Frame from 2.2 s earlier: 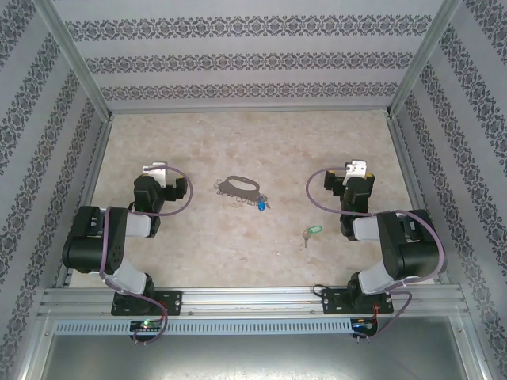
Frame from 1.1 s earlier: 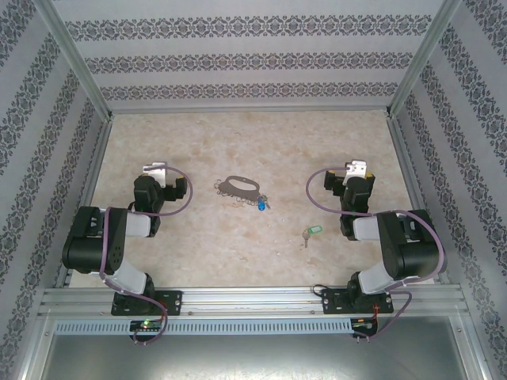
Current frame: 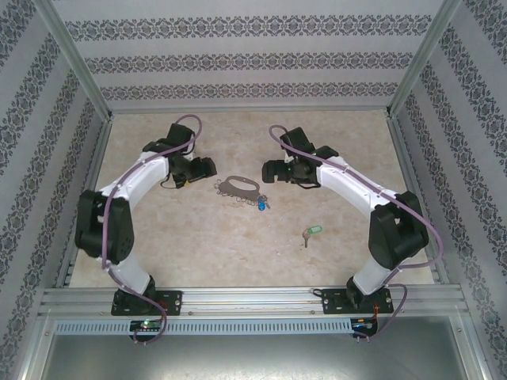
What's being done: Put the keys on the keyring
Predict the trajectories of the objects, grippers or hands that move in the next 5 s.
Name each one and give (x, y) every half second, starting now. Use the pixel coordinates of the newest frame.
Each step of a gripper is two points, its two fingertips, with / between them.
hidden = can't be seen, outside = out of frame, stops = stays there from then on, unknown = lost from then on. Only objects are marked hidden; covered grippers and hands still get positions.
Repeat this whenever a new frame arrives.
metal key holder with rings: (238, 189) (238, 189) (239, 190) (240, 190) (241, 183) (240, 177) (239, 172) (247, 169) (256, 174) (257, 174) (254, 168)
key with blue tag: (263, 203) (263, 203) (263, 203) (264, 203) (261, 207) (246, 194) (231, 180) (236, 189) (270, 200) (271, 200) (264, 190)
robot's left gripper: (192, 181)/(212, 175) (209, 175)/(219, 173) (215, 181)/(221, 180) (220, 184)/(220, 184) (224, 175)/(224, 175) (246, 157)/(246, 157) (249, 152)/(249, 152) (252, 145)/(252, 145) (254, 151)/(254, 151) (255, 152)/(255, 152) (254, 147)/(253, 150)
robot's right gripper: (269, 176)/(295, 177) (263, 180)/(289, 182) (267, 178)/(292, 181) (269, 177)/(295, 181) (267, 173)/(289, 174) (256, 140)/(265, 137) (255, 155)/(262, 152) (253, 155)/(257, 153) (254, 147)/(255, 147) (255, 149)/(255, 149) (259, 142)/(259, 142)

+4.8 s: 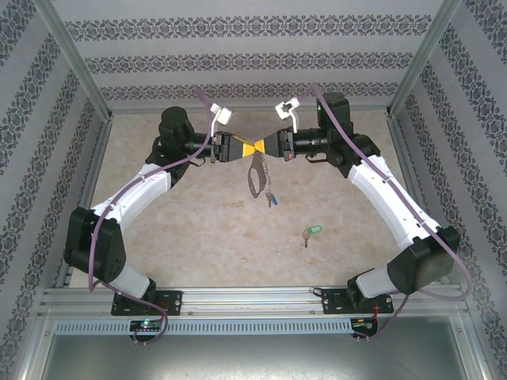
metal key holder with rings: (257, 174) (249, 160) (250, 157) (253, 161) (246, 177) (247, 185) (246, 191) (244, 192) (245, 188) (242, 169) (238, 157)
key with blue tag: (271, 199) (253, 177) (253, 179) (267, 187) (258, 187) (241, 195) (250, 193) (246, 206) (243, 220) (244, 204) (241, 184)
robot's left gripper: (255, 149)/(254, 150) (254, 137)/(252, 139) (252, 137)/(251, 138) (252, 138)/(252, 138) (245, 151)/(245, 151) (244, 172)/(244, 172) (245, 173)/(245, 173) (247, 171)/(247, 171) (242, 158)/(243, 161) (241, 137)/(239, 140) (242, 137)/(241, 140)
robot's right gripper: (256, 147)/(256, 146) (259, 137)/(259, 137) (258, 132)/(258, 132) (256, 136)/(258, 136) (268, 149)/(276, 144) (254, 170)/(258, 165) (250, 172)/(253, 169) (247, 171)/(248, 171) (250, 163)/(250, 163) (250, 144)/(250, 144) (251, 137)/(251, 137)

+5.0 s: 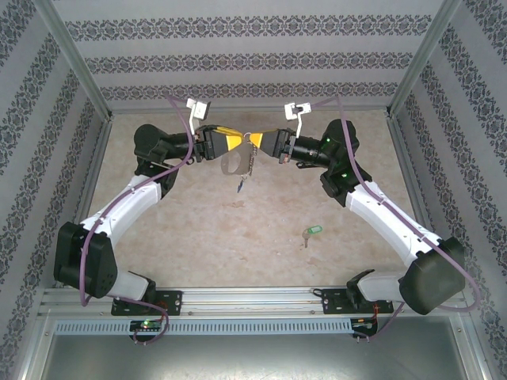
metal key holder with rings: (238, 157) (252, 158) (251, 165) (251, 175) (250, 186) (250, 193) (254, 186) (258, 179) (261, 173) (263, 166) (253, 168)
key with blue tag: (241, 184) (257, 169) (263, 186) (260, 195) (254, 202) (251, 207) (253, 204) (255, 201) (260, 191) (268, 174) (246, 196)
robot's left gripper: (242, 137)/(241, 140) (246, 137)/(245, 139) (250, 140)/(249, 143) (250, 143)/(250, 143) (247, 163)/(247, 163) (249, 173)/(249, 173) (249, 174)/(249, 174) (251, 170)/(251, 173) (253, 150)/(252, 154) (253, 143)/(252, 146) (256, 137)/(256, 138)
robot's right gripper: (251, 137)/(251, 137) (252, 136)/(252, 136) (252, 139)/(252, 139) (252, 141)/(253, 140) (265, 148)/(270, 144) (256, 166)/(259, 163) (250, 173)/(251, 171) (255, 167)/(255, 167) (261, 150)/(261, 149) (262, 141)/(262, 141) (260, 140)/(261, 140)

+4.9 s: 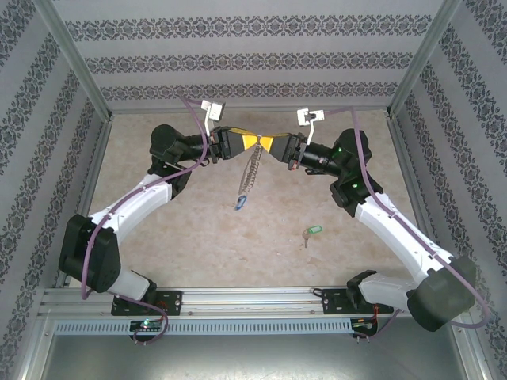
metal key holder with rings: (250, 170) (265, 160) (258, 165) (254, 179) (251, 187) (253, 186) (251, 184) (257, 174) (256, 179) (253, 172) (252, 175)
key with blue tag: (240, 203) (270, 169) (255, 183) (250, 206) (246, 218) (252, 211) (247, 215) (266, 177) (253, 211) (251, 197) (250, 202)
robot's left gripper: (256, 138)/(256, 139) (256, 137)/(255, 137) (256, 139)/(256, 139) (255, 156)/(255, 156) (254, 162)/(254, 162) (253, 162)/(253, 162) (253, 154)/(252, 156) (254, 149)/(252, 153) stops
robot's right gripper: (261, 141)/(261, 141) (261, 138)/(261, 137) (258, 139)/(260, 137) (265, 150)/(267, 149) (258, 165)/(259, 162) (257, 165)/(257, 165) (258, 161)/(258, 161) (261, 158)/(261, 158) (262, 158)/(262, 158) (259, 155)/(259, 154) (259, 154)/(259, 153)

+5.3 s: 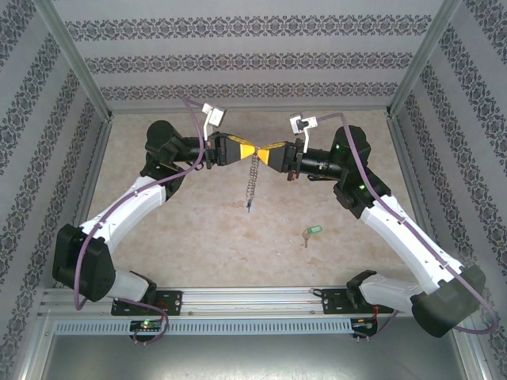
metal key holder with rings: (252, 177) (256, 176) (245, 186) (244, 191) (244, 190) (243, 192) (243, 192) (242, 187) (242, 189) stops
key with blue tag: (249, 205) (256, 193) (245, 199) (242, 202) (243, 203) (243, 212) (240, 210) (241, 200) (245, 205) (245, 209) (233, 206)
key with green tag: (311, 234) (311, 234) (311, 234) (311, 234) (310, 234) (307, 234) (302, 230) (298, 226) stops
robot's left gripper: (254, 150)/(254, 150) (254, 152)/(254, 152) (241, 168)/(241, 168) (238, 174)/(238, 174) (240, 172)/(240, 172) (240, 171)/(240, 171) (239, 171)/(239, 171) (237, 168)/(237, 168) stops
robot's right gripper: (258, 153)/(258, 153) (284, 157)/(296, 154) (296, 201)/(315, 207) (297, 224)/(315, 227) (296, 232)/(310, 233) (302, 233)/(308, 233) (293, 226)/(295, 226) (292, 225)/(301, 223) (284, 224)/(296, 221) (288, 225)/(296, 223) (291, 226)/(298, 224)

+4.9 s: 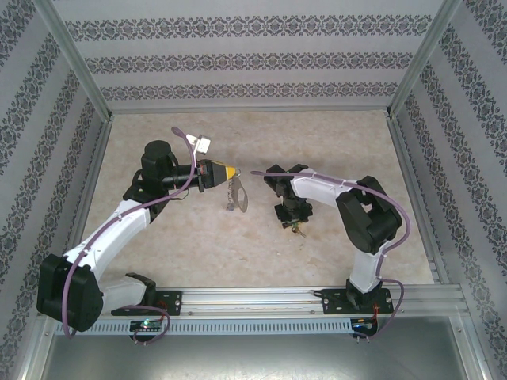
key with blue tag: (230, 207) (244, 206) (246, 215) (230, 208) (236, 202) (242, 210) (228, 202) (235, 206) (235, 214) (232, 208) (242, 215)
key with green tag: (298, 228) (299, 228) (299, 229) (299, 229) (298, 227) (264, 196) (234, 184) (240, 178) (239, 181) stops
robot's right gripper: (290, 226)/(298, 224) (292, 226)/(298, 224) (294, 229)/(299, 228) (293, 227)/(297, 227) (294, 224)/(295, 224) (267, 195)/(267, 195) (238, 184)/(238, 184) (247, 173)/(248, 173) (242, 181)/(242, 181) (238, 180)/(238, 180) (238, 180)/(238, 180)

